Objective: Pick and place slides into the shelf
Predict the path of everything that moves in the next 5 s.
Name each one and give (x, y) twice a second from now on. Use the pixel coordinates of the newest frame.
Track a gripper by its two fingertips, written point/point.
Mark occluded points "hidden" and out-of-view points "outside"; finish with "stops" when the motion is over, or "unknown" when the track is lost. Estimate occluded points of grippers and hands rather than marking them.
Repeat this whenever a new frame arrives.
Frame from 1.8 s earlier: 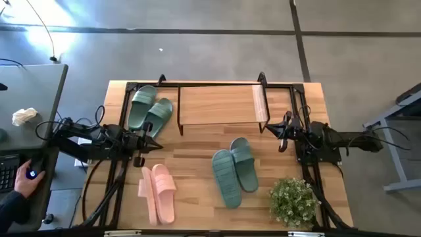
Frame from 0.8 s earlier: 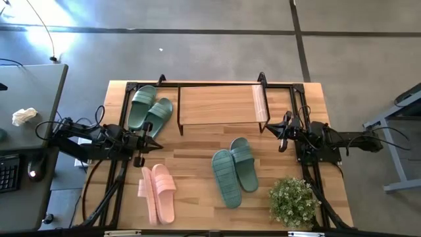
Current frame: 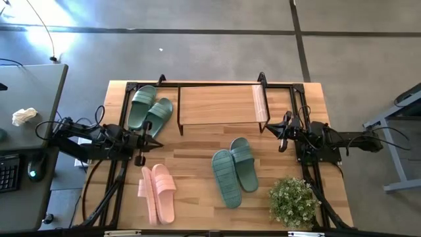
robot's left gripper: (164, 147)/(164, 147) (155, 133)/(155, 133) (117, 111)/(117, 111) (182, 144)/(182, 144) (198, 177)/(198, 177) (208, 190)/(208, 190) (216, 195)/(216, 195) (223, 188)/(217, 192) (224, 181)/(216, 187) (227, 182)/(220, 187) (232, 179)/(225, 185)

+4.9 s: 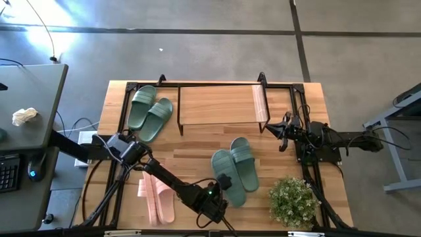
green slide sandal: (228, 178) (229, 177) (229, 174) (228, 160) (227, 145) (224, 120) (216, 105) (218, 105) (221, 104) (223, 104) (227, 102)
robot's left gripper: (231, 179)/(224, 184) (231, 176)/(230, 179) (229, 181)/(227, 183) (225, 167)/(225, 169) (225, 143)/(224, 146) (217, 110)/(216, 114) (210, 103)/(210, 107) (210, 98)/(210, 101) (210, 98)/(209, 101) (212, 99)/(211, 105) (211, 93)/(209, 107)
robot's right gripper: (265, 125)/(265, 125) (265, 125)/(265, 125) (266, 125)/(266, 125) (278, 114)/(278, 114) (304, 101)/(304, 101) (275, 114)/(275, 112) (256, 114)/(256, 104) (239, 113)/(239, 102) (229, 111)/(230, 101) (230, 105)/(231, 103) (233, 103)/(234, 101)

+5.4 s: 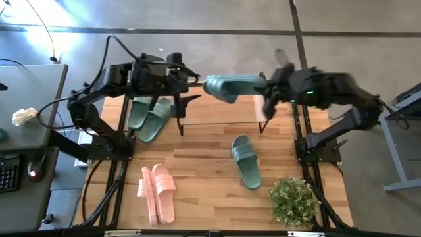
green slide sandal: (236, 87) (262, 118) (283, 144) (280, 149) (277, 153) (274, 158) stops
robot's left gripper: (201, 78)/(202, 96) (209, 117)/(204, 133) (215, 138)/(208, 152) (223, 150)/(216, 163) (236, 163)/(229, 174) (240, 167)/(234, 177) (243, 162)/(238, 172) (242, 161)/(236, 171) stops
robot's right gripper: (257, 88)/(258, 86) (293, 119)/(293, 118) (302, 138)/(303, 137) (302, 143)/(303, 143) (292, 148)/(293, 148) (288, 149)/(289, 149) (287, 152)/(291, 150) (288, 152)/(292, 150) (291, 154)/(297, 151) (291, 159)/(297, 154) (292, 152)/(299, 147)

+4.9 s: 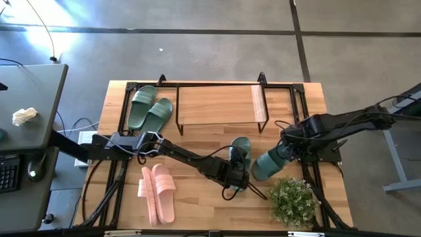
green slide sandal: (274, 159) (273, 160) (269, 167) stops
green slide sandal: (240, 163) (240, 163) (240, 163) (240, 163) (240, 163) (240, 163) (240, 163) (238, 162) (227, 162) (228, 151) (231, 144)
robot's left gripper: (242, 158)/(237, 167) (242, 158)/(237, 167) (241, 158)/(236, 167) (240, 158)/(235, 167) (240, 158)/(235, 167) (241, 153)/(236, 163) (239, 150)/(234, 159) (237, 151)/(237, 151) (218, 152)/(218, 152) (221, 142)/(221, 142) (225, 134)/(225, 134)
robot's right gripper: (292, 154)/(299, 149) (289, 156)/(295, 150) (285, 160)/(289, 153) (280, 155)/(284, 150) (287, 154)/(294, 149) (284, 146)/(289, 141) (282, 138)/(288, 133) stops

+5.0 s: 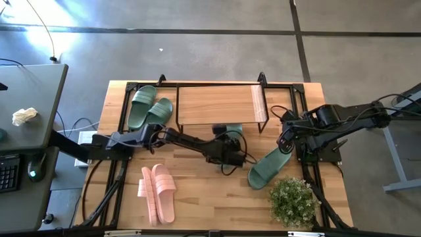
robot's left gripper: (225, 134)/(225, 134) (224, 130)/(224, 131) (222, 129)/(223, 134) (220, 136)/(219, 146) (220, 184)/(214, 189) (220, 182)/(219, 183) (223, 165)/(223, 165) (225, 169)/(225, 169) (212, 173)/(212, 173) (209, 169)/(209, 169) (210, 163)/(210, 163)
robot's right gripper: (280, 137)/(285, 131) (280, 137)/(285, 131) (280, 137)/(285, 131) (280, 137)/(285, 131) (280, 138)/(285, 132) (280, 139)/(285, 133) (281, 143)/(285, 137) (274, 147)/(276, 144) (258, 151)/(258, 151) (244, 146)/(244, 146) (238, 147)/(238, 147)

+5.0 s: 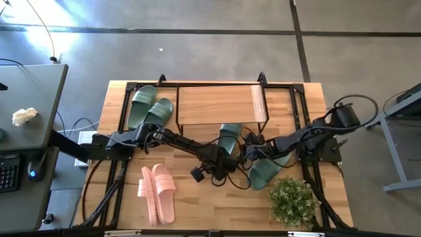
robot's left gripper: (210, 163)/(210, 163) (208, 154)/(208, 154) (209, 154)/(209, 154) (211, 159)/(211, 159) (213, 162)/(213, 162) (213, 162)/(213, 162) (212, 165)/(212, 165) (217, 180)/(217, 180) (218, 186)/(218, 186) (218, 186)/(218, 186) (217, 182)/(217, 182)
robot's right gripper: (238, 147)/(238, 147) (238, 146)/(238, 146) (238, 146)/(238, 146) (236, 143)/(236, 143) (229, 141)/(229, 141) (228, 142)/(228, 142) (238, 159)/(238, 159) (269, 163)/(269, 163) (275, 165)/(279, 160) (267, 170)/(271, 167) (266, 168)/(267, 167)

